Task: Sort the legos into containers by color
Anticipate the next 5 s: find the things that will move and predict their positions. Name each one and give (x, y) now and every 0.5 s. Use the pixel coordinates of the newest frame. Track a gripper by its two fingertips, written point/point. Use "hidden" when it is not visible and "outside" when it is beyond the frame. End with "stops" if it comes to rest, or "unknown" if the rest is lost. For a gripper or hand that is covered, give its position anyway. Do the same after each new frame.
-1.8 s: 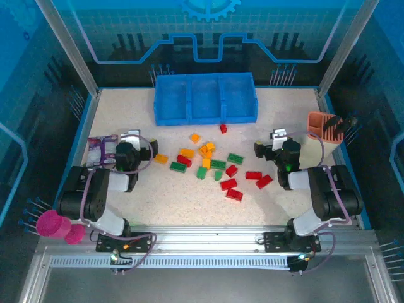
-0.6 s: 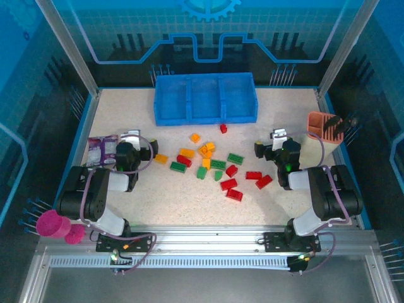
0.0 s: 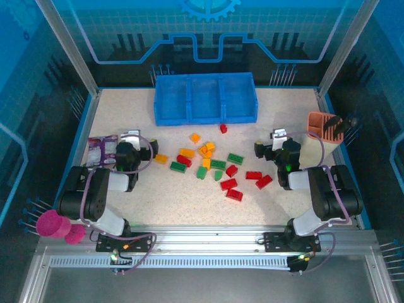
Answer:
robot's left gripper: (132, 140)/(152, 140) (132, 140)/(152, 140) (132, 140)/(152, 140) (128, 139)/(149, 138) (127, 98)/(153, 98) (130, 109)/(156, 111) (132, 111)/(158, 114) (132, 111)/(158, 115) (134, 113)/(159, 116) (136, 113)/(161, 117) (130, 110)/(155, 117)
robot's right gripper: (259, 142)/(280, 138) (259, 142)/(280, 138) (259, 142)/(280, 138) (264, 111)/(288, 112) (262, 115)/(278, 122) (265, 126)/(277, 135) (272, 133)/(282, 142) (274, 136)/(284, 145) (277, 138)/(285, 144) (275, 135)/(280, 138) (251, 104)/(258, 104)

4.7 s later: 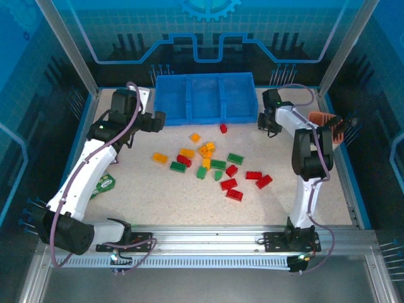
robot's left gripper: (134, 111)/(159, 116) (125, 108)/(151, 116) (120, 104)/(147, 111) (122, 101)/(149, 107) (129, 99)/(156, 106) (130, 100)/(156, 107) (132, 106)/(157, 113) stops
robot's right gripper: (264, 128)/(269, 129) (244, 88)/(251, 88) (234, 102)/(240, 101) (231, 106)/(241, 104) (222, 122)/(234, 117) (218, 130)/(229, 127) (219, 127)/(227, 124) (218, 128)/(227, 124) (221, 131)/(229, 128) (221, 132)/(229, 129) (223, 132)/(227, 131)

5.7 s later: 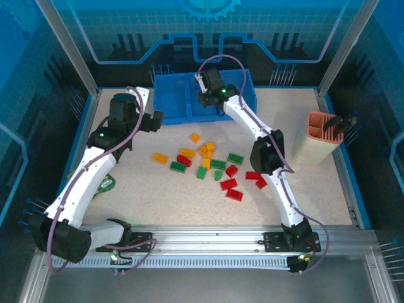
long yellow brick: (160, 158) (160, 158) (160, 158) (160, 158) (160, 158) (160, 159) (159, 162) (163, 139) (167, 109) stops
robot's left gripper: (131, 106)/(157, 112) (131, 106)/(157, 113) (155, 126)/(177, 123) (151, 157)/(167, 146) (149, 166)/(160, 152) (151, 166)/(159, 156) (152, 165)/(157, 161) (160, 134)/(166, 130) (160, 98)/(165, 94) (168, 99)/(174, 96) (166, 100)/(178, 95)
robot's right gripper: (203, 98)/(207, 96) (204, 105)/(208, 103) (200, 111)/(207, 108) (199, 106)/(208, 101) (207, 121)/(216, 117) (214, 126)/(224, 122) (242, 145)/(256, 145) (250, 167)/(266, 169) (262, 177)/(275, 183) (266, 175)/(277, 184) (264, 175)/(275, 184)

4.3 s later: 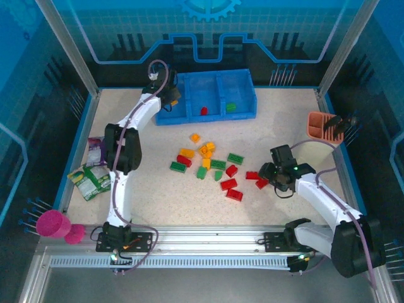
small red brick: (204, 111) (204, 111) (204, 111) (204, 111) (204, 111) (204, 111) (204, 111) (204, 111) (195, 90) stops
long red brick: (264, 182) (265, 183) (266, 184) (267, 185) (267, 184) (251, 143) hidden hidden hidden (207, 106) (207, 106)
long red brick: (254, 175) (252, 175) (251, 175) (250, 175) (249, 175) (241, 172) stops
robot's left gripper: (167, 96)/(172, 94) (166, 100)/(177, 96) (165, 101)/(177, 96) (160, 88)/(174, 84) (140, 75)/(157, 70) (120, 91)/(142, 88) (114, 125)/(139, 125) (134, 160)/(155, 156) (152, 161)/(171, 157) (162, 149)/(180, 145) (172, 135)/(190, 136)
robot's right gripper: (264, 173)/(276, 181) (266, 176)/(276, 185) (264, 176)/(274, 184) (265, 180)/(273, 184) (264, 179)/(270, 180) (246, 136)/(252, 135) (211, 98)/(216, 95) (200, 101)/(207, 97) (200, 109)/(207, 103) (226, 139)/(235, 136) (236, 162)/(250, 159)

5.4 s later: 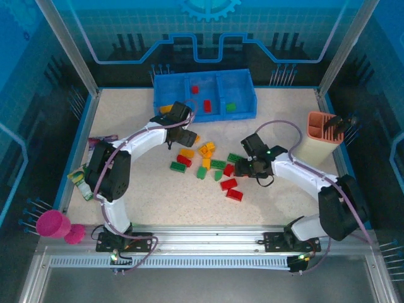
long red brick: (241, 172) (241, 172) (241, 172) (242, 173) (242, 173) (238, 138) (225, 103) (207, 92) (201, 93) hidden hidden
robot's left gripper: (174, 131)/(189, 139) (175, 128)/(189, 138) (171, 125)/(185, 135) (170, 125)/(184, 134) (169, 124)/(184, 134) (171, 137)/(188, 139) (184, 138)/(200, 138) (189, 139)/(204, 139) (187, 139)/(202, 139) (189, 137)/(199, 137) (189, 135)/(197, 135)
robot's right gripper: (239, 172)/(254, 173) (242, 164)/(253, 174) (240, 165)/(249, 176) (238, 167)/(246, 177) (240, 171)/(245, 176) (236, 147)/(242, 147) (222, 100)/(227, 98) (199, 93)/(204, 90) (195, 100)/(204, 94) (198, 103)/(209, 97) (215, 117)/(227, 112)

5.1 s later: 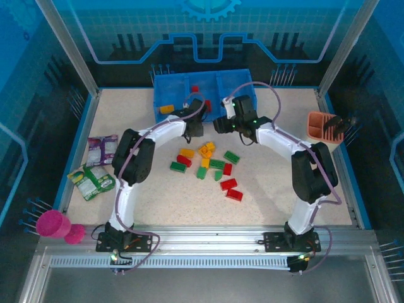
square yellow brick: (210, 146) (210, 146) (210, 146) (210, 146) hidden hidden (177, 93) (169, 99) (170, 106) hidden (180, 104)
stepped yellow brick: (205, 151) (205, 151) (205, 151) (206, 153) (213, 158) stops
robot's left gripper: (188, 131)/(196, 131) (174, 110)/(182, 110) (163, 108)/(173, 107) (162, 108)/(176, 107) (158, 106)/(174, 105) (152, 107)/(169, 106) (139, 118)/(158, 116) (138, 136)/(157, 133) (150, 146)/(169, 143) (175, 153)/(193, 151) (200, 151)/(217, 148)
robot's right gripper: (216, 124)/(229, 119) (207, 138)/(219, 135) (202, 146)/(214, 143) (204, 146)/(213, 144) (211, 151)/(216, 150) (211, 142)/(216, 140) (183, 102)/(188, 99) (168, 106)/(172, 102) (168, 111)/(175, 104) (177, 104)/(185, 96) (235, 104)/(246, 101)

